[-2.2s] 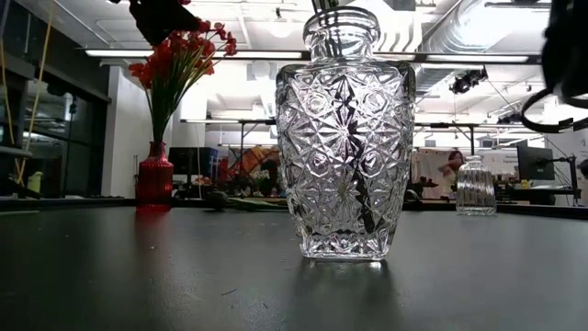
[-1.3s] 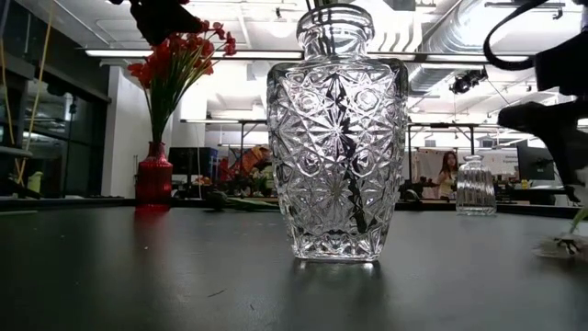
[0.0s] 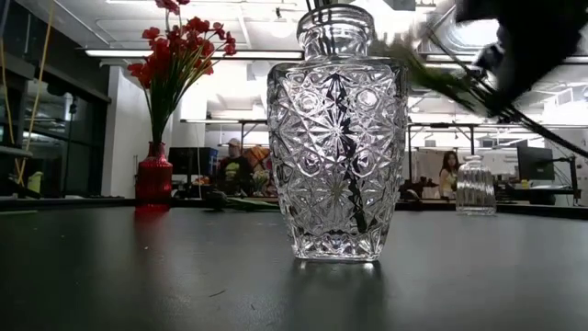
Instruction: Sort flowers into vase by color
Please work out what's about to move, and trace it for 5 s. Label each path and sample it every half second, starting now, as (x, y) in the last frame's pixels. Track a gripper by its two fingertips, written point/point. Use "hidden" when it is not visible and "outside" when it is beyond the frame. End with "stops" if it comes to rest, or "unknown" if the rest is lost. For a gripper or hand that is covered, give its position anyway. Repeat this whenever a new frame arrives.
white flower bunch with dark stems: (473, 94) hidden hidden (338, 6) (340, 20) (342, 37) stops
right gripper: (487, 116)/(496, 110) outside outside outside outside outside (433, 114)/(430, 105) (392, 159)/(370, 146) (360, 176)/(341, 166) (336, 194)/(315, 189) (328, 204)/(313, 202)

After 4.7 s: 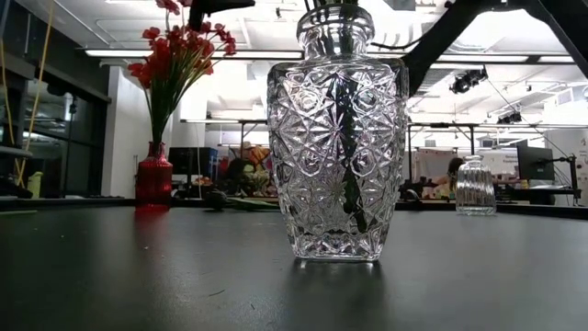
white flower bunch with light green stems: hidden hidden hidden (375, 203) (424, 206) (424, 206) (424, 206) (424, 206) (416, 206) stops
right gripper: (331, 202)/(308, 199) (326, 206)/(317, 204) (362, 205)/(352, 203) (397, 204)/(388, 202) (485, 200)/(479, 198) (407, 124)/(397, 120) (386, 165)/(366, 156) (379, 204)/(354, 200) (363, 210)/(349, 208) (363, 206)/(340, 204) (360, 208)/(337, 206)

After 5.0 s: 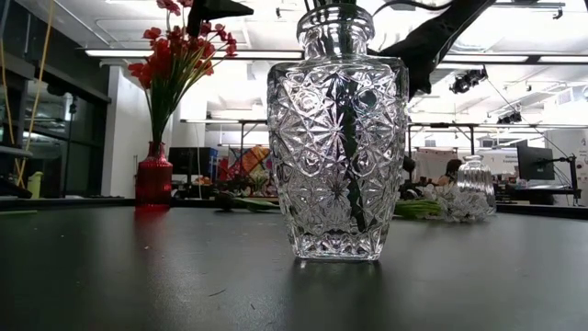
white flower bunch with light green stems: (414, 206) (414, 206) (409, 201) (405, 201) (405, 201) (414, 201) (427, 201) (439, 202) stops
right gripper: (360, 208)/(336, 206) (365, 211)/(349, 209) (361, 209)/(352, 207) (359, 208)/(352, 207) (361, 209)/(353, 207) (375, 210)/(368, 208) (396, 211)/(387, 209) (441, 213)/(432, 211) (436, 210)/(428, 208) (420, 203)/(410, 201) (416, 210)/(407, 208)

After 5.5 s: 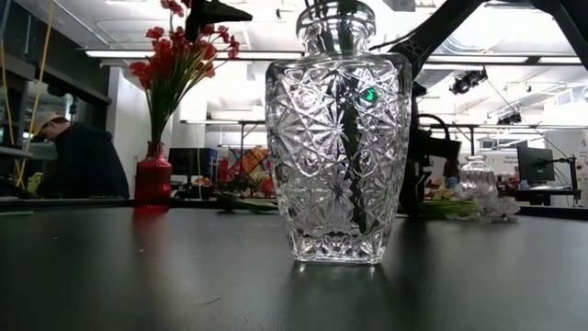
white flower bunch with light green stems: (440, 206) (440, 206) (444, 207) (446, 207) (446, 207) (446, 207) (446, 207) (446, 207) (447, 207) (450, 207) (455, 207)
left gripper: (253, 18)/(248, 17) (253, 17)/(248, 16) (253, 17)/(248, 15) (253, 16)/(249, 14) (254, 12)/(250, 11) (256, 7)/(251, 5) (257, 5)/(252, 3) (257, 5)/(253, 3) (257, 5)/(253, 3) (256, 5)/(252, 3) (266, 15)/(261, 13)
right gripper: (413, 216)/(404, 214) (412, 216)/(403, 214) (399, 214)/(389, 212) (392, 213)/(381, 211) (383, 213)/(372, 211) (372, 213)/(361, 211) (370, 212)/(359, 210) (371, 211)/(360, 210) (377, 213)/(366, 211) (384, 214)/(373, 212) (393, 215)/(382, 213)

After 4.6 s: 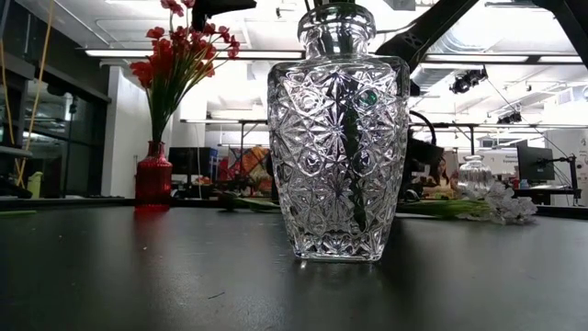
white flower bunch with light green stems: (450, 207) (457, 207) (458, 207) (459, 207) stops
left gripper: (256, 6)/(252, 4) (268, 17)/(264, 16) (271, 10)/(266, 8) (273, 3)/(268, 1) stops
right gripper: (386, 214)/(375, 212) (395, 215)/(384, 213) (411, 215)/(401, 213) (426, 214)/(417, 212) (415, 213)/(405, 211) (401, 212)/(390, 210) (393, 211)/(380, 210) (393, 212)/(380, 210) (397, 213)/(384, 211) (404, 217)/(393, 215) (409, 221)/(400, 219)

